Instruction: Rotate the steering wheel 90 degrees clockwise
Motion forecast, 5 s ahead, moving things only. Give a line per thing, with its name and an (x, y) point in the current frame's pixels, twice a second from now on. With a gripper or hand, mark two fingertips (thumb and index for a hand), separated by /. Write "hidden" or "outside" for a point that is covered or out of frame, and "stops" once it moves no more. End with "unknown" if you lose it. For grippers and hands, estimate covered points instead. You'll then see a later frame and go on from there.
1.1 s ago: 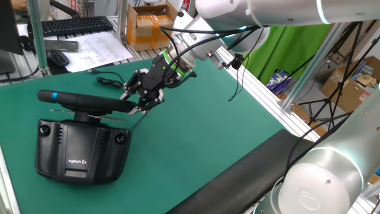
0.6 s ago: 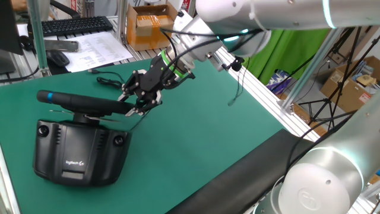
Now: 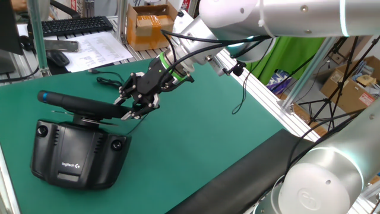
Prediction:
black Logitech steering wheel: (81, 141) (80, 143) (79, 144) (78, 144) (78, 144) (77, 144) (77, 145) stops
gripper: (115, 108)/(121, 118) (113, 111)/(118, 122) (112, 112)/(116, 123) (113, 112)/(116, 123) (112, 112)/(117, 123) (111, 111)/(119, 121) (110, 113)/(119, 122) stops

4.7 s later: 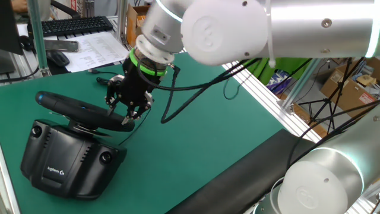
human hand: (28, 4)/(29, 8) (28, 4)/(29, 8) (39, 1)/(42, 6) (41, 3)/(44, 8) (42, 4)/(45, 8) (42, 5)/(45, 8) (42, 5)/(45, 8) (42, 4)/(45, 8) (42, 4)/(45, 8) stops
gripper: (110, 115)/(120, 121) (110, 116)/(119, 120) (112, 117)/(118, 119) (118, 122)/(118, 122) (114, 130)/(114, 130) (117, 128)/(117, 128) (119, 121)/(119, 121) (120, 118)/(120, 118) (125, 115)/(125, 115) (130, 115)/(130, 115) (137, 113)/(137, 113)

